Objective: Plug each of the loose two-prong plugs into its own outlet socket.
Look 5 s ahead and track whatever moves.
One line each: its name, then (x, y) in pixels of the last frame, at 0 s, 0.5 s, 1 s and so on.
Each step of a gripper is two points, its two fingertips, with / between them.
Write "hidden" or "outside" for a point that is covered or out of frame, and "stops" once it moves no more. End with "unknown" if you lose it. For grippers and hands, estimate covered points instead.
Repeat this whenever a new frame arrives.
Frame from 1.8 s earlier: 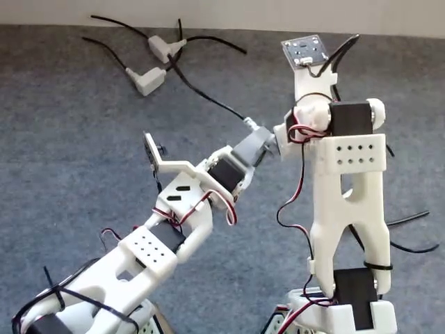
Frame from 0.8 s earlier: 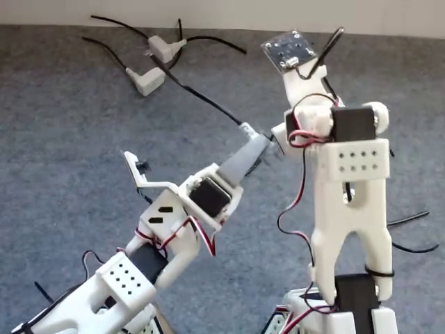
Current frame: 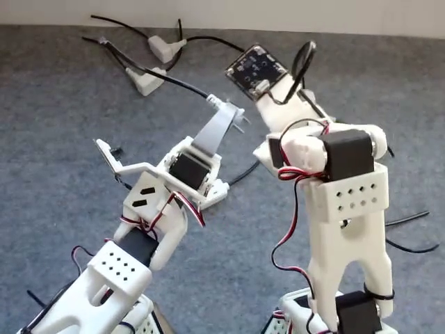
white two-prong plug with black cord: (228, 111) (241, 138) (239, 148) (242, 155) (245, 154) hidden hidden hidden hidden hidden hidden
left gripper: (231, 106)/(227, 119) (246, 136)/(239, 146) (248, 143)/(240, 152) (253, 147)/(246, 156) (244, 141)/(237, 151) (213, 132)/(208, 144) (202, 140)/(198, 151) (204, 160)/(200, 170) (207, 180)/(202, 188) stops
right gripper: (281, 166)/(306, 145) (282, 170)/(305, 145) (283, 164)/(307, 141) (290, 133)/(318, 119) (307, 128)/(341, 127) (342, 182)/(375, 183) (355, 213)/(386, 216) (352, 229)/(381, 235) (349, 246)/(375, 253) stops

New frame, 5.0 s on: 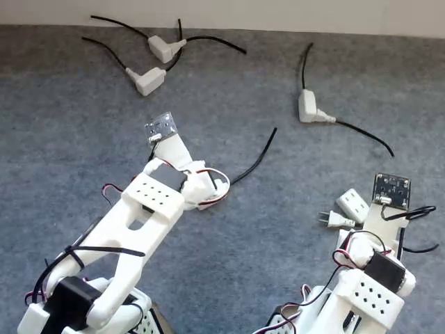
white outlet socket with black cord: (210, 194) (210, 194) (209, 195) (204, 200) (204, 202) (199, 207) (191, 214) (186, 218) stops
left gripper: (206, 180)/(201, 189) (205, 181)/(200, 189) (203, 183)/(198, 191) (200, 187)/(192, 193) (201, 189)/(191, 193) (195, 196)/(185, 196) (186, 206)/(176, 202) (185, 213)/(173, 206) (197, 211)/(175, 206) (202, 209)/(172, 208) (197, 212)/(173, 213)

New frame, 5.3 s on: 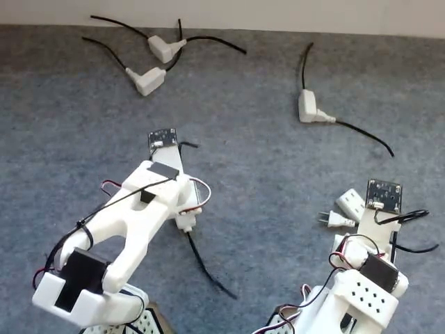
white outlet socket with black cord: (185, 216) (168, 147) (167, 78) (171, 93) (187, 79) stops
white two-prong plug with black cord: (338, 220) (338, 220) (338, 220) (338, 220) (338, 220) (338, 220) (338, 220) (338, 220) (338, 220) (325, 206) (310, 199)
white outlet socket with black cord: (353, 206) (353, 206) (353, 206) (353, 206) (353, 206) (353, 206) (353, 206) hidden hidden hidden (325, 111)
left gripper: (193, 209)/(176, 211) (175, 136)/(159, 142) (173, 67)/(157, 74) (177, 83)/(161, 89) (187, 58)/(156, 73) (192, 81)/(158, 90) (193, 104)/(157, 107) (192, 113)/(156, 114) (192, 112)/(155, 114) (190, 108)/(152, 113) (182, 104)/(146, 111)
right gripper: (345, 250)/(371, 256) (345, 251)/(372, 257) (347, 253)/(373, 259) (347, 253)/(373, 259) (353, 246)/(380, 254) (355, 231)/(384, 236) (350, 216)/(377, 210) (343, 211)/(369, 197) (339, 210)/(364, 196) (335, 157)/(356, 148) (322, 115)/(342, 112)

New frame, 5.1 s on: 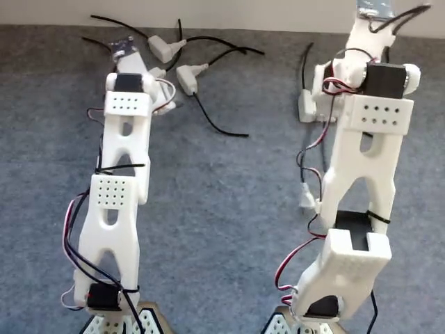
white two-prong plug with black cord: (307, 198) hidden hidden (302, 189) hidden hidden hidden hidden hidden hidden hidden
white outlet socket with black cord: (325, 111) (256, 127) (223, 163) (219, 176) stops
left gripper: (180, 103)/(145, 110) (143, 97)/(113, 110) (131, 95)/(102, 111) (131, 95)/(102, 111) (131, 95)/(102, 111) (131, 95)/(102, 111) (131, 95)/(102, 111) (131, 95)/(102, 111) (131, 95)/(102, 111) (126, 95)/(98, 112) (100, 96)/(77, 117)
right gripper: (318, 107)/(339, 106) (247, 121)/(268, 123) (213, 153)/(233, 162) (210, 166)/(229, 169) (211, 161)/(231, 144) (265, 189)/(284, 169) (291, 201)/(308, 180) (295, 194)/(306, 181) (296, 193)/(305, 179) (275, 181)/(286, 169) (196, 163)/(209, 159)

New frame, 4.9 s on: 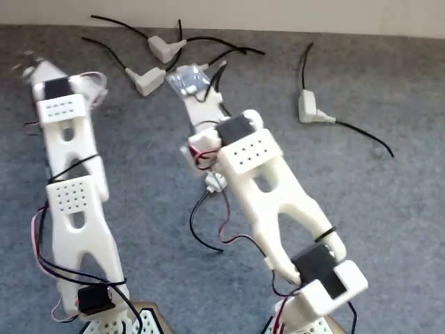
white two-prong plug with black cord: hidden (163, 161) (165, 164) (165, 164) (165, 164) (165, 164) (165, 164) (168, 164) (172, 143) hidden (173, 47)
left gripper: (105, 95)/(81, 115) (78, 101)/(59, 125) (85, 98)/(64, 121) (119, 93)/(90, 109) (145, 121)/(117, 130) (172, 149)/(144, 152) (181, 163)/(155, 160) (180, 164)/(160, 160) (182, 143)/(166, 138) (184, 89)/(169, 88) (175, 38)/(162, 50)
right gripper: (206, 165)/(218, 159) (156, 157)/(171, 159) (160, 138)/(187, 142) (214, 100)/(242, 98) (264, 90)/(294, 91) (314, 79)/(345, 83) (338, 76)/(369, 82) (343, 77)/(374, 84) (344, 77)/(375, 84) (348, 72)/(379, 81) (348, 72)/(379, 81)

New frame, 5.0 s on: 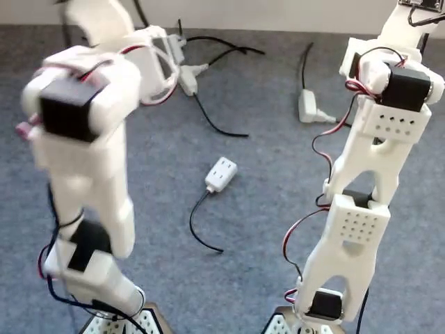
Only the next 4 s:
white two-prong plug with black cord: (173, 47) (114, 50) (101, 97) (113, 105) (126, 112) (138, 118) (141, 108) (146, 103) (188, 227)
left gripper: (175, 38)/(162, 50) (120, 29)/(110, 51) (106, 82)/(97, 100) (115, 92)/(109, 108) (123, 102)/(121, 116) (131, 110)/(132, 122) (127, 115)/(130, 127) (138, 119)/(145, 136) (106, 138)/(101, 155)
right gripper: (348, 72)/(379, 81) (322, 58)/(356, 67) (288, 88)/(325, 90) (247, 113)/(282, 110) (205, 139)/(239, 129) (165, 150)/(196, 134) (157, 119)/(189, 109) (157, 118)/(193, 108) (216, 95)/(248, 89)

